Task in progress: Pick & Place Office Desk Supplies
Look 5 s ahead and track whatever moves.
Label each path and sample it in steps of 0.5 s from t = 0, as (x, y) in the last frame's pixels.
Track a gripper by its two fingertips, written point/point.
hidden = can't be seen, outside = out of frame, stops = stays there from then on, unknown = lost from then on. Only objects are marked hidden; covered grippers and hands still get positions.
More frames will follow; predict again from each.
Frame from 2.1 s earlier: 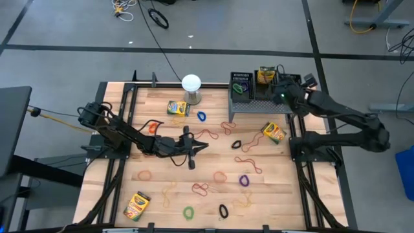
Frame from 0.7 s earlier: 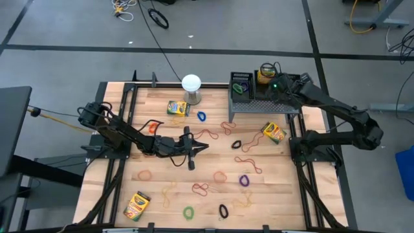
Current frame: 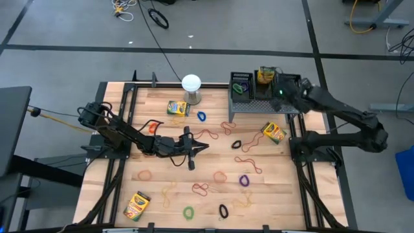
long red rubber band: (248, 164) (248, 164) (248, 164) (248, 164) (248, 164) (248, 162) (248, 151) (273, 103) hidden hidden hidden
robot's right gripper: (284, 92)/(284, 91) (253, 123)/(253, 123) (249, 149)/(249, 149) (251, 164)/(252, 160) (251, 163)/(253, 158) (249, 165)/(249, 164) (250, 140)/(250, 140) (281, 97)/(281, 97) (297, 80)/(297, 80) (294, 81)/(295, 80) (290, 84)/(296, 81)

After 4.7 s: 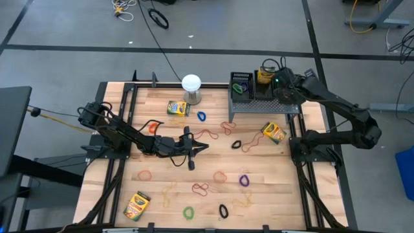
green hair tie: (188, 213) (188, 213) (188, 213) (188, 213) (188, 213) (188, 213) (188, 213) hidden hidden hidden (204, 184)
robot's left gripper: (209, 145)/(209, 146) (209, 144)/(209, 146) (209, 144)/(210, 145) (198, 139)/(198, 139) (185, 151)/(185, 152) (179, 171)/(180, 175) (191, 192)/(191, 202) (191, 202)/(190, 212) (189, 205)/(189, 208) (193, 193)/(193, 194) (199, 182)/(199, 183)
robot's right gripper: (292, 82)/(295, 80) (281, 89)/(284, 87) (250, 113)/(250, 113) (244, 135)/(244, 135) (246, 142)/(246, 142) (246, 149)/(246, 148) (244, 151)/(244, 151) stops

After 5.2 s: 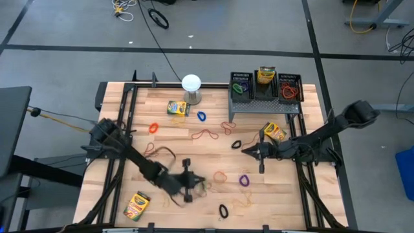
green hair tie: (204, 184) (210, 171) (216, 159) (222, 146) (223, 147) (233, 113) hidden hidden hidden (244, 93) (244, 93)
robot's left gripper: (205, 179)/(205, 179) (208, 144)/(209, 144) (216, 139)/(216, 140) (219, 143)/(219, 143) (215, 143)/(218, 148) (198, 136)/(200, 142) (199, 138)/(201, 143) (199, 139)/(200, 143) (199, 139)/(200, 143) (199, 137)/(201, 142) (204, 139)/(206, 144)
robot's right gripper: (241, 152)/(241, 151) (230, 152)/(231, 150) (219, 153)/(223, 145) (218, 148)/(221, 143) (221, 147)/(221, 146) (236, 112)/(237, 111) (240, 86)/(241, 85) (242, 91)/(243, 90) (242, 91)/(246, 86) (245, 89)/(246, 87) (243, 128)/(243, 128)

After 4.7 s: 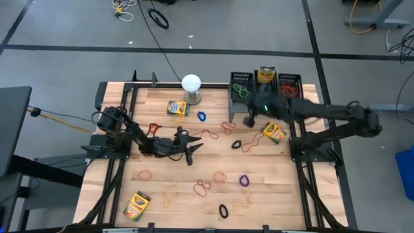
looped red rubber band: (228, 127) (228, 127) (228, 127) (228, 127) (228, 127) (228, 127) (227, 127) (227, 127) (230, 129) (236, 128) (235, 131)
robot's left gripper: (202, 138)/(203, 143) (206, 142)/(207, 147) (205, 147)/(206, 150) stops
robot's right gripper: (243, 103)/(243, 102) (242, 138)/(242, 137) (236, 151)/(237, 151) (236, 164)/(236, 163) (232, 146)/(233, 143) (224, 137)/(229, 132) (227, 130)/(232, 126) (227, 130)/(231, 126) (229, 134)/(229, 134) (245, 130)/(245, 130) (237, 128)/(239, 126)

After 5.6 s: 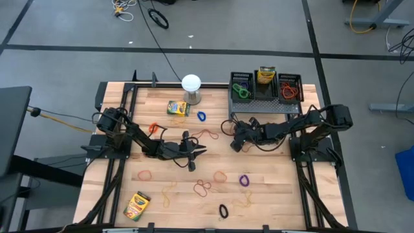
looped red rubber band: (235, 131) (235, 131) (235, 131) (235, 131) (235, 131) hidden (245, 133) (257, 123) (270, 112) (277, 104) (284, 95)
robot's right gripper: (233, 134)/(237, 129) (232, 135)/(235, 131) (233, 133)/(233, 133) (233, 135)/(235, 132) (233, 135)/(235, 131) (233, 135)/(233, 135) (236, 135)/(236, 135) (252, 122)/(252, 122) (275, 94)/(275, 94) (291, 79)/(291, 79) (289, 81)/(289, 81)

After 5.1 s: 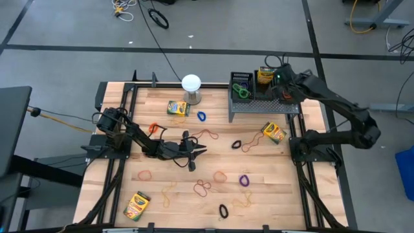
robot's right gripper: (289, 82)/(289, 81) (287, 87)/(292, 84) (286, 89)/(291, 87) (282, 91)/(290, 85) (278, 93)/(279, 93) (252, 116)/(252, 115) (247, 138)/(247, 138) (248, 156)/(248, 156) (242, 153)/(243, 150) (234, 149)/(236, 143) (233, 150)/(233, 149)

